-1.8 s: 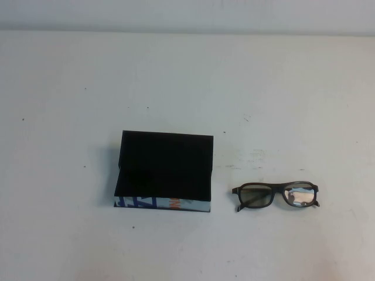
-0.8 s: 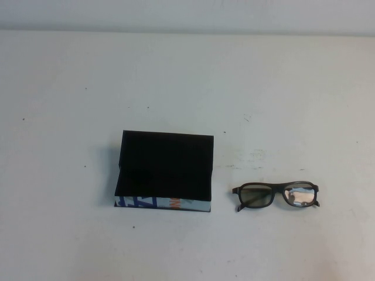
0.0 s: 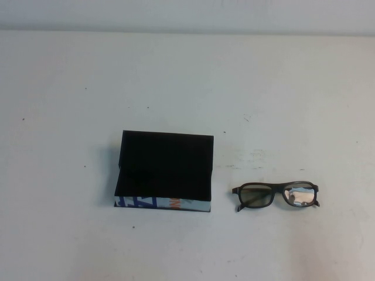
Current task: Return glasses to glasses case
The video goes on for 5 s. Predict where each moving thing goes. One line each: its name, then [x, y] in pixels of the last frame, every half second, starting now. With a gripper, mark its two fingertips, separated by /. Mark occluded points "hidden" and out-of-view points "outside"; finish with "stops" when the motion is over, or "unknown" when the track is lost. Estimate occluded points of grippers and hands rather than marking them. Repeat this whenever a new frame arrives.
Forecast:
dark-framed glasses: [276, 196] [276, 196] [276, 196] [276, 196] [276, 196] [276, 196] [276, 196] [276, 196] [276, 196] [276, 196] [267, 194]
robot's right gripper: outside outside [369, 225]/[369, 225] [312, 231]/[312, 231] [290, 198]/[289, 181] [282, 195]/[277, 176] [278, 199]/[273, 182] [278, 200]/[273, 183] [279, 200]/[273, 184] [278, 202]/[273, 186] [282, 197]/[281, 193]

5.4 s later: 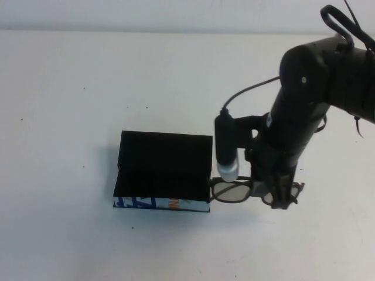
dark-framed glasses: [257, 191] [173, 179] [165, 179] [165, 184] stops
robot's left gripper: outside outside outside outside outside outside outside outside outside [97, 196]/[97, 196] [144, 217]/[144, 217]
robot's right gripper: [257, 192]/[257, 190] [176, 178]/[176, 176] [166, 179]/[166, 177] [164, 186]/[164, 185] [166, 190]/[166, 174] [174, 155]/[177, 138] [185, 118]/[186, 118] [184, 119]/[184, 119] [191, 111]/[191, 111] [200, 107]/[200, 107] [193, 96]/[193, 96]

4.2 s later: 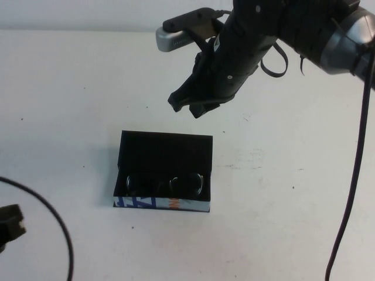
black glasses case with printed side: [164, 172] [164, 172] [164, 172] [164, 172] [164, 172] [162, 173] [161, 191] stops
robot's left gripper: [19, 208]/[19, 208] [123, 208]/[123, 208] [149, 218]/[149, 218] [153, 216]/[153, 216] [153, 215]/[153, 215] [153, 215]/[153, 215] [152, 215]/[152, 215] [122, 224]/[122, 224] [90, 178]/[90, 178] outside outside
robot's right gripper: [196, 110]/[196, 110] [194, 96]/[194, 96] [193, 94]/[193, 94] [185, 108]/[185, 108] [178, 129]/[178, 129] [167, 134]/[167, 134] [168, 164]/[168, 164] [175, 187]/[175, 187] [176, 188]/[176, 188] [177, 128]/[177, 128] [254, 151]/[254, 151]

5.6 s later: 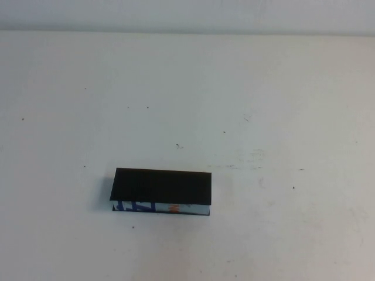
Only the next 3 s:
robot's right gripper: outside [346, 277]/[346, 277] [362, 255]/[362, 255] outside outside outside outside

